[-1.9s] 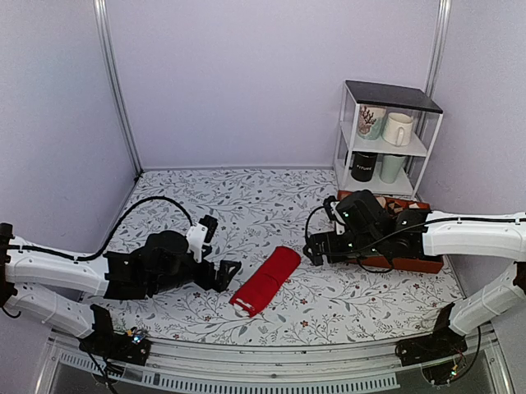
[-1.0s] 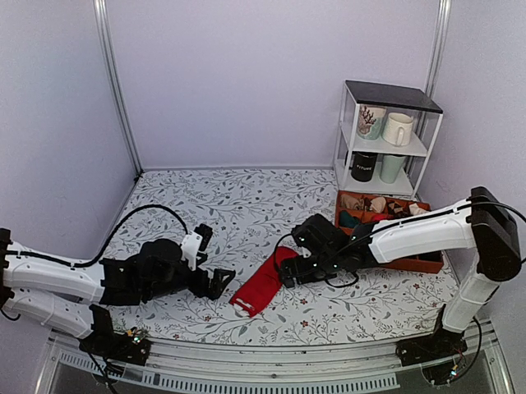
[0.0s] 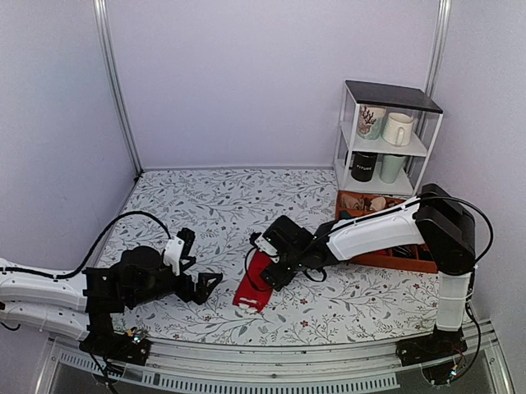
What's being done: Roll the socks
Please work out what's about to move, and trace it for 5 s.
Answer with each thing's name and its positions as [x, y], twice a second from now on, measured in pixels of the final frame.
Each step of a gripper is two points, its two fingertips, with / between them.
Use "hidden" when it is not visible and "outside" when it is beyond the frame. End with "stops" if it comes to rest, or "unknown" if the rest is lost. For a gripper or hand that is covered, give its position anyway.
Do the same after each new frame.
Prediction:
red socks: [260, 277] [266, 266] [266, 266] [266, 266] [266, 266] [267, 264] [274, 278] [280, 282] stops
robot's left gripper: [195, 260]/[222, 276] [197, 259]/[224, 276] [207, 252]/[232, 273] [211, 256]/[236, 278] [213, 259]/[237, 281] [214, 259]/[238, 281] [230, 275]/[240, 302] [259, 297]/[260, 319] [266, 306]/[267, 324] [270, 313]/[270, 313] [265, 313]/[265, 313]
robot's right gripper: [266, 278]/[285, 256] [282, 274]/[295, 248] [282, 290]/[287, 264] [270, 304]/[270, 283] [265, 308]/[265, 291] [263, 296]/[264, 291] [273, 308]/[274, 307] [279, 311]/[280, 311] [279, 312]/[280, 312] [280, 313]/[281, 313] [284, 302]/[286, 298]

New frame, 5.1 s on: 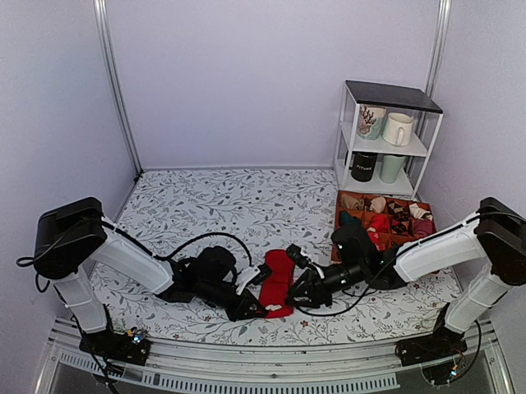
red socks: [277, 284] [279, 286] [279, 286] [280, 284] [284, 287] [286, 291] [288, 292] [289, 290] [289, 290] [289, 290] [294, 290]
robot's left gripper: [265, 313]/[266, 314] [271, 315]/[271, 315] [271, 315]/[271, 315] [256, 296]/[263, 308] [265, 305]/[268, 326] [273, 311]/[274, 327] [277, 319]/[277, 320] [278, 314]/[278, 315] [277, 316]/[277, 316] [277, 316]/[277, 316] [262, 308]/[268, 320]
robot's right gripper: [284, 304]/[286, 296] [280, 323]/[281, 310] [281, 320]/[283, 311] [281, 313]/[281, 312] [284, 314]/[285, 314] [285, 320]/[286, 319] [286, 321]/[287, 320] [297, 307]/[301, 296] [289, 329]/[293, 311] [288, 326]/[291, 312] [289, 320]/[290, 317]

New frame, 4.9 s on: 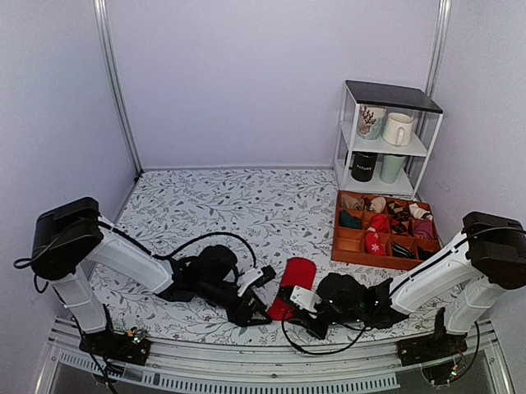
red socks: [293, 290] [297, 293] [300, 296] [300, 297] [302, 297] [297, 296] [294, 298] [293, 298] [293, 298] [297, 300] [298, 304]
robot's left gripper: [265, 309]/[271, 320] [266, 299]/[269, 321] [284, 313]/[283, 329] [288, 320]/[288, 330] [289, 322]/[289, 323] [287, 322]/[287, 322] [283, 322]/[283, 323] [284, 323]/[284, 323] [283, 322]/[284, 324] [264, 305]/[268, 320] [278, 314]/[278, 334]
robot's right gripper: [289, 319]/[290, 317] [293, 322]/[294, 321] [296, 325]/[297, 324] [297, 326]/[297, 325] [297, 326]/[298, 325] [301, 312]/[307, 306] [308, 328]/[313, 310] [292, 334]/[297, 316] [293, 327]/[295, 322] [296, 328]/[298, 325] [296, 333]/[297, 331]

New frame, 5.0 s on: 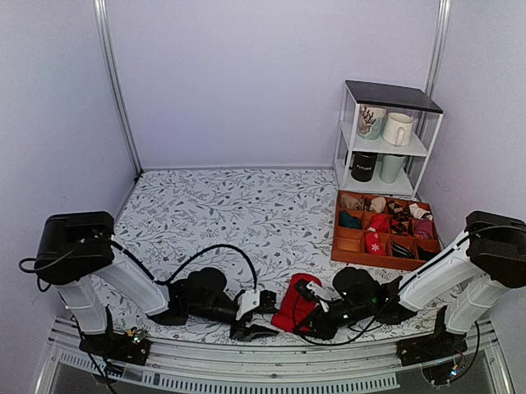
robot's left gripper: [278, 312]/[277, 333] [285, 319]/[284, 334] [287, 323]/[287, 324] [278, 319]/[279, 320] [280, 319]/[280, 320] [279, 316]/[282, 322] [264, 294]/[269, 331] [260, 289]/[264, 323] [276, 314]/[275, 338] [282, 317]/[282, 329] [284, 321]/[285, 322]
robot's right gripper: [296, 333]/[297, 331] [296, 333]/[298, 332] [294, 334]/[299, 329] [303, 321]/[309, 306] [292, 334]/[297, 315] [290, 326]/[292, 322] [295, 321]/[296, 319] [293, 326]/[294, 325] [294, 326]/[294, 325] [294, 328]/[295, 326] [300, 323]/[305, 316]

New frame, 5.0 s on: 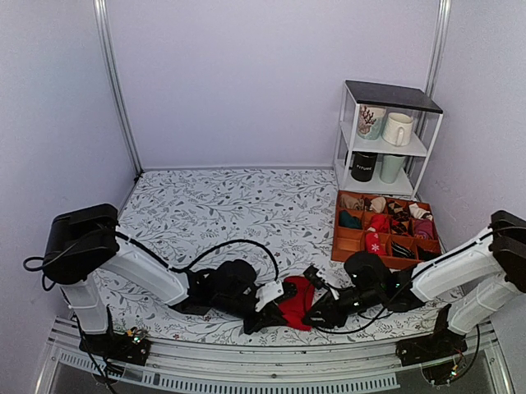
red socks: [296, 304] [293, 304] [293, 303] [292, 302] [291, 304] [288, 306] [288, 305] [278, 302] [278, 302] [275, 304] [271, 306]
robot's left gripper: [284, 321]/[285, 322] [281, 322]/[282, 323] [281, 322]/[282, 323] [263, 307]/[267, 338] [285, 303]/[284, 340] [284, 317]/[284, 324] [281, 315]/[282, 316] [271, 313]/[271, 314] [271, 314]/[271, 315] [269, 314]/[270, 316] [255, 318]/[259, 338]
robot's right gripper: [302, 321]/[307, 314] [299, 333]/[302, 318] [296, 326]/[298, 322] [300, 321]/[300, 320] [299, 322]/[300, 321] [298, 324]/[298, 324] [295, 322]/[299, 318] [298, 321]/[302, 304] [284, 322]/[286, 307] [282, 320]/[283, 315] [277, 320]/[278, 317]

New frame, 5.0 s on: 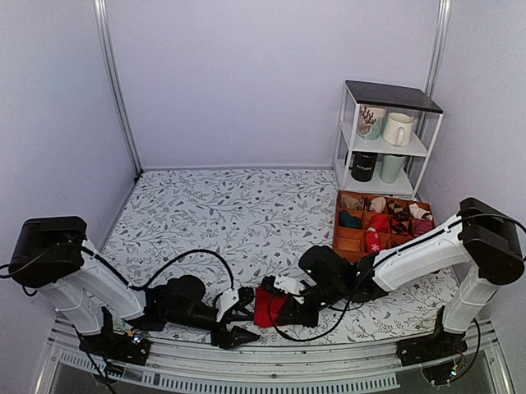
robot's left gripper: [255, 318]/[259, 338] [257, 309]/[261, 334] [263, 316]/[266, 331] [271, 320]/[272, 321] [268, 319]/[269, 320] [269, 320]/[269, 321] [261, 313]/[265, 325] [251, 306]/[257, 333] [258, 306]/[263, 333] [262, 310]/[265, 324] [269, 315]/[270, 317]
robot's right gripper: [277, 320]/[278, 317] [274, 320]/[275, 318] [275, 321]/[276, 319] [279, 322]/[282, 314] [288, 314]/[290, 296] [279, 320]/[280, 305] [275, 317]/[275, 314] [272, 314]/[273, 312] [274, 315]/[274, 313] [274, 315]/[275, 314] [276, 316]/[279, 312]

